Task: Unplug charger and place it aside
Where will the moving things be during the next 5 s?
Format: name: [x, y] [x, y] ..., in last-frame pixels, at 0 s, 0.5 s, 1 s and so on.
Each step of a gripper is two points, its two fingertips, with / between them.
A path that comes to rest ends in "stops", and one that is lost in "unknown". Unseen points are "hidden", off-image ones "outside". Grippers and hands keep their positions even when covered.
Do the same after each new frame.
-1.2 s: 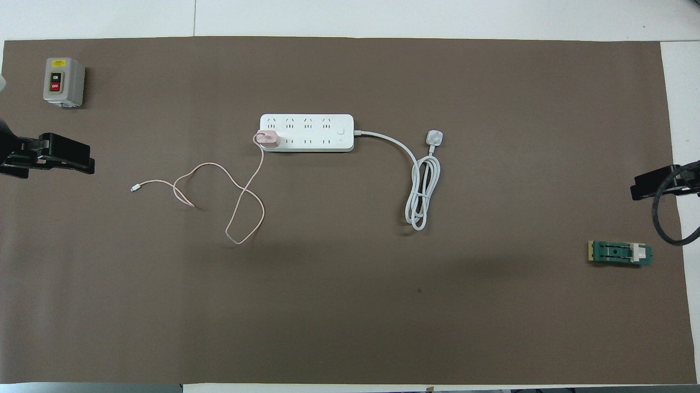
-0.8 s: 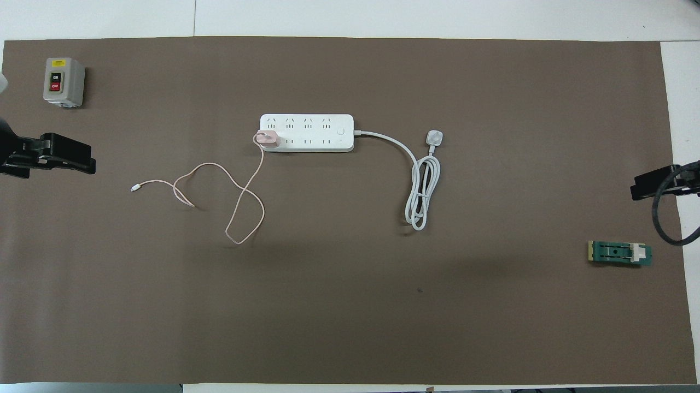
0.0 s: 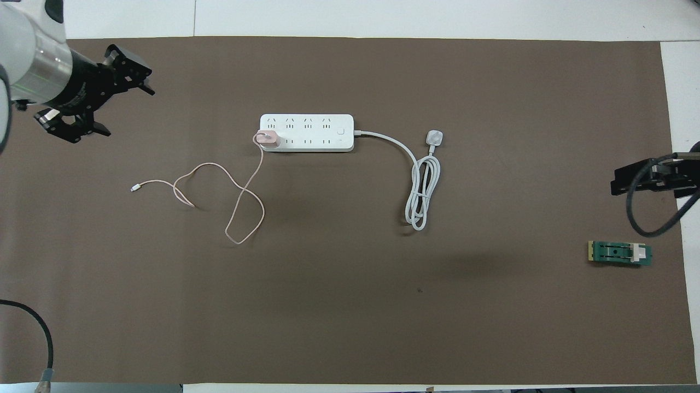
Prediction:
robot's left gripper: [147, 91]/[107, 129] [209, 88]/[192, 132] [220, 79]/[220, 121] [244, 97]/[248, 136] [259, 105]/[264, 143] [263, 116]/[267, 153] [266, 122]/[270, 158] [269, 132]/[270, 149] [269, 134]/[270, 146] [265, 132]/[265, 145] [226, 160]/[215, 170]
robot's right gripper: [667, 191]/[610, 187] [532, 187]/[490, 165] [423, 178]/[401, 140] [361, 162]/[354, 122] [339, 148]/[337, 112] stops

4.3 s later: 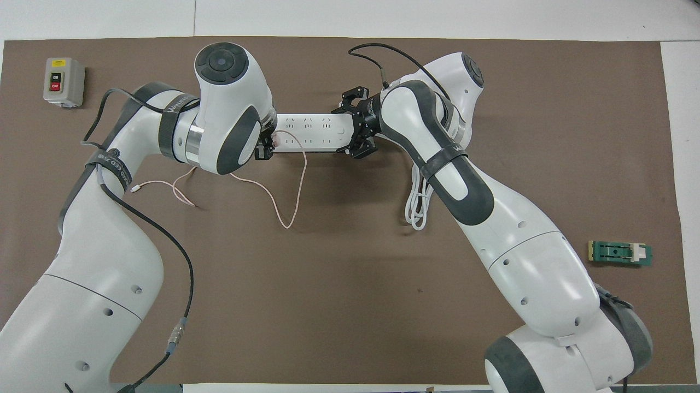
pink charger with cable: hidden hidden [202, 163] [152, 170] [123, 178] [121, 186] stops
robot's left gripper: [269, 134]/[269, 146] [231, 146]/[225, 159] [191, 157]/[175, 163] [144, 161]/[130, 163] [108, 175]/[71, 181] [40, 157]/outside [11, 144]/outside [8, 156]/outside [63, 176]/outside [64, 185]/outside [72, 184]/[3, 191]
robot's right gripper: [338, 149]/[333, 115] [338, 149]/[333, 115] [331, 149]/[325, 113] [348, 140]/[342, 102] [410, 149]/[395, 109] [490, 153]/[455, 122] [587, 141]/[539, 126] [673, 128]/[619, 129] outside/[672, 167] outside/[656, 184] outside/[657, 183]

